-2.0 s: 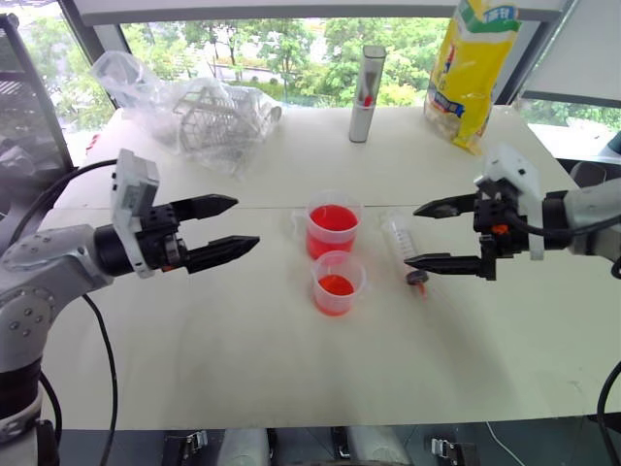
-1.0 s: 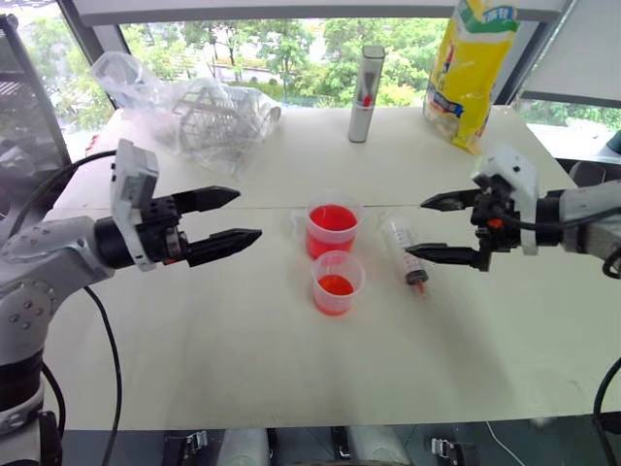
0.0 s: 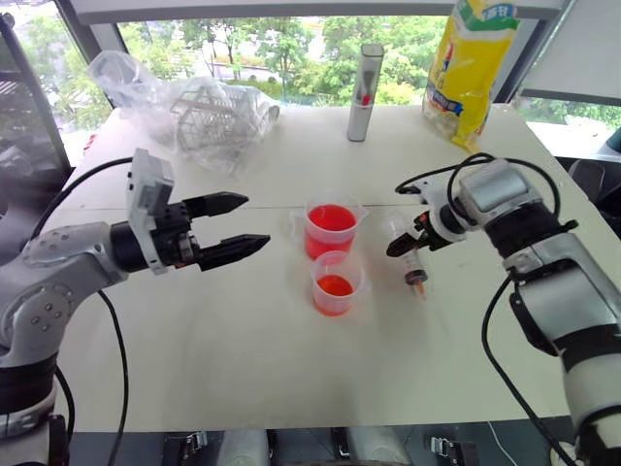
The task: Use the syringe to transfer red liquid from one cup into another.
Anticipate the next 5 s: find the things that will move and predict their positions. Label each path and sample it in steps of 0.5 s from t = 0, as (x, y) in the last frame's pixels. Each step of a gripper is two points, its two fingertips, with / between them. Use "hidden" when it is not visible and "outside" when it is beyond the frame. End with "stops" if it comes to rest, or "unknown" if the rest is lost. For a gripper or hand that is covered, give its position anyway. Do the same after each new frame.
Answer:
clear plastic syringe: (406, 249) (413, 197) (408, 107) (355, 144) (330, 166) (323, 177) (323, 182) (325, 181) stops
left gripper: (249, 199)/(271, 237) (242, 184)/(265, 222) (237, 156)/(261, 194) (258, 125)/(280, 164) (273, 104)/(294, 143) (287, 101)/(308, 139) (310, 111)/(323, 137) (329, 127)/(330, 132) (331, 128)/(332, 133) (333, 128)/(334, 133) (336, 123)/(336, 128)
right gripper: (412, 229)/(386, 253) (416, 184)/(393, 199) (408, 105)/(387, 110) (359, 133)/(336, 146) (336, 153)/(312, 171) (330, 163)/(305, 181) (329, 168)/(305, 186) (331, 167)/(308, 186) (333, 169)/(309, 187) stops

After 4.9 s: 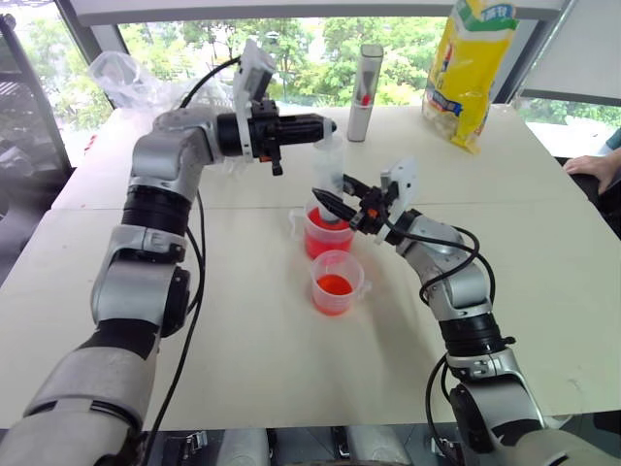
clear plastic syringe: (329, 180) (329, 179) (328, 179) (324, 175) (330, 159) (349, 167) (345, 195) (340, 204) (338, 208) stops
left gripper: (336, 123)/(336, 128) (336, 120)/(337, 125) (332, 116)/(336, 126) (314, 93)/(330, 123) (273, 100)/(294, 132) (276, 100)/(294, 134) (306, 106)/(319, 142) (318, 108)/(324, 149) (332, 117)/(335, 162) (352, 137)/(354, 151) (355, 147)/(357, 153)
right gripper: (335, 172)/(311, 189) (335, 173)/(311, 190) (334, 174)/(311, 191) (330, 170)/(306, 189) (337, 155)/(312, 174) (352, 166)/(324, 188) (350, 195)/(323, 217) (346, 203)/(320, 226) stops

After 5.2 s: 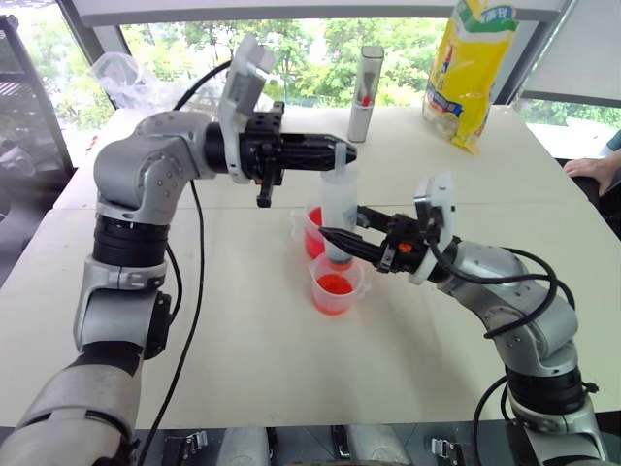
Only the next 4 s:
clear plastic syringe: (339, 212) (341, 210) (342, 206) (345, 200) (356, 181) (396, 150) (407, 236) (406, 246) (405, 251)
left gripper: (355, 149)/(357, 155) (357, 150)/(359, 155) (326, 148)/(332, 162) (289, 141)/(300, 168) (271, 142)/(285, 177) (276, 158)/(293, 193) (273, 187)/(291, 225) (265, 189)/(284, 228) (257, 192)/(277, 230)
right gripper: (344, 208)/(318, 229) (345, 200)/(319, 222) (347, 197)/(320, 218) (350, 191)/(323, 212) (361, 173)/(333, 191) (397, 142)/(374, 152) (412, 216)/(389, 232) (427, 202)/(401, 224) (428, 189)/(406, 223)

